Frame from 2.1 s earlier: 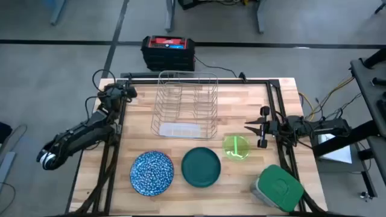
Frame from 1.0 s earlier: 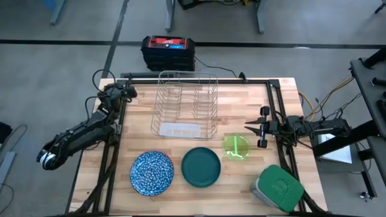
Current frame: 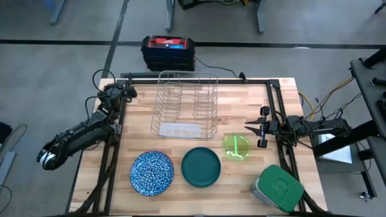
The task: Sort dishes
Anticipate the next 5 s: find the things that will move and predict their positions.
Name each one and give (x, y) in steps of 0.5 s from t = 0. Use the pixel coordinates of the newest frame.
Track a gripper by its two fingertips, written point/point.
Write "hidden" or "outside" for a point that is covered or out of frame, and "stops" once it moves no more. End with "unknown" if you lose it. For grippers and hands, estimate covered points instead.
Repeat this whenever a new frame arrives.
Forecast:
robot's left gripper: (120, 84)/(120, 84) (120, 84)/(120, 84) (120, 84)/(120, 84) (120, 84)/(120, 84) (125, 83)/(125, 83) (128, 73)/(128, 73) (132, 100)/(132, 100) (137, 106)/(137, 106) (154, 116)/(154, 116) (157, 141)/(157, 141) (148, 160)/(148, 160)
robot's right gripper: (244, 126)/(245, 123) (244, 126)/(244, 124) (244, 126)/(245, 123) (244, 126)/(245, 124) (245, 126)/(245, 123) (245, 126)/(245, 123) (245, 125)/(245, 123) (252, 114)/(252, 113) (233, 113)/(233, 112) (225, 115)/(225, 114) (220, 116)/(220, 115)

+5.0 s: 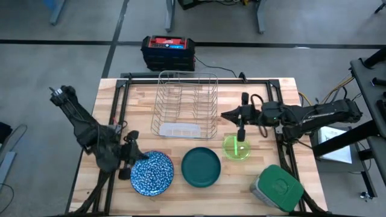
robot's left gripper: (148, 160)/(148, 160) (143, 172)/(143, 172) (141, 176)/(141, 176) (142, 175)/(142, 175) (143, 174)/(143, 174) (143, 174)/(143, 174) (146, 175)/(146, 175) (146, 174)/(146, 174) (147, 172)/(147, 172) stops
robot's right gripper: (220, 116)/(220, 115) (201, 131)/(201, 130) (191, 145)/(191, 144) (187, 161)/(187, 161) (179, 162)/(179, 162) (177, 161)/(179, 158) (177, 167)/(179, 160) (177, 166)/(180, 160) (174, 162)/(177, 156) (172, 164)/(176, 158) (172, 162)/(173, 159)

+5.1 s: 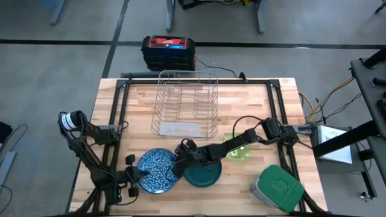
blue speckled plate: (158, 171) (159, 174) (159, 173) (158, 167) (157, 161) (157, 159) (157, 159) (158, 161) (158, 164) stops
robot's left gripper: (150, 172)/(150, 172) (151, 174)/(151, 174) (151, 175)/(151, 175) (151, 171)/(151, 171) (144, 153)/(145, 155) (142, 148)/(146, 157) (144, 153)/(147, 161) (146, 159)/(146, 159) (146, 159)/(147, 159) stops
robot's right gripper: (171, 159)/(172, 157) (170, 156)/(170, 156) (168, 157)/(168, 157) (167, 152)/(167, 152) (165, 149)/(166, 149) (165, 150)/(165, 150) (164, 151)/(164, 151) (164, 152)/(164, 151) (164, 154)/(165, 148) (170, 159)/(171, 149) (169, 161)/(169, 152)

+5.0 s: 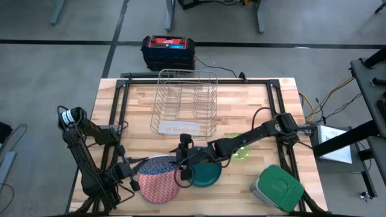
blue speckled plate: (158, 165) (159, 164) (160, 166) (191, 177) (228, 185) (264, 187) (250, 191) (240, 191) (236, 190) (236, 190) (245, 191)
robot's left gripper: (149, 158)/(149, 159) (150, 160)/(150, 161) (148, 158)/(151, 166) (146, 158)/(149, 167) (147, 158)/(151, 166) (147, 158)/(151, 166) (148, 158)/(151, 166) (147, 158)/(151, 165) stops
robot's right gripper: (169, 161)/(169, 152) (169, 155)/(169, 154) (172, 154)/(172, 154) (184, 153)/(184, 153) (248, 172)/(248, 172) (252, 172)/(252, 172) (239, 178)/(239, 178) (235, 178)/(235, 178) (231, 176)/(231, 176) (231, 176)/(231, 176) (238, 178)/(238, 178)

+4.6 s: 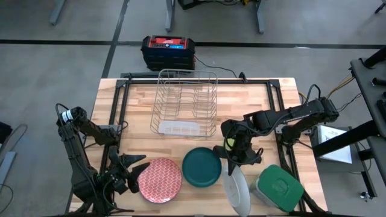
blue speckled plate: (236, 190) (248, 192) (257, 193) (263, 194) (256, 189) (229, 153) (195, 99) (191, 51) (187, 61) (185, 68) (185, 72)
robot's left gripper: (146, 156)/(150, 163) (146, 156)/(150, 163) (146, 156)/(150, 162) (147, 156)/(150, 162) (147, 156)/(150, 162) (147, 156)/(150, 162) (151, 145)/(155, 152) stops
robot's right gripper: (231, 176)/(231, 176) (241, 179)/(241, 179) (250, 182)/(250, 182) (258, 185)/(258, 185) (252, 180)/(252, 180) (234, 138)/(233, 138) (201, 84)/(201, 84) (208, 47)/(209, 47) (199, 61)/(199, 61) (197, 66)/(197, 66) (196, 69)/(196, 69)

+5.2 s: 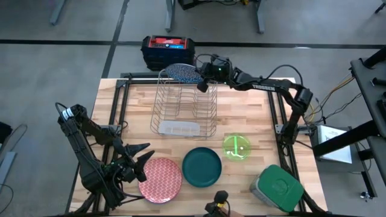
robot's left gripper: (150, 144)/(154, 150) (150, 144)/(154, 150) (150, 144)/(154, 150) (150, 144)/(154, 150) (151, 144)/(154, 151) (151, 144)/(154, 151) (151, 144)/(154, 151) (151, 144)/(154, 151) (152, 140)/(156, 147) (159, 137)/(162, 144) (175, 164)/(175, 172)
robot's right gripper: (196, 70)/(196, 70) (196, 71)/(196, 71) (198, 73)/(198, 73) (199, 76)/(199, 75) (199, 76)/(200, 76) (199, 76)/(201, 73) (199, 75)/(201, 71) (201, 74)/(204, 69) (206, 82)/(207, 78) (212, 109)/(212, 106) (209, 138)/(208, 136)

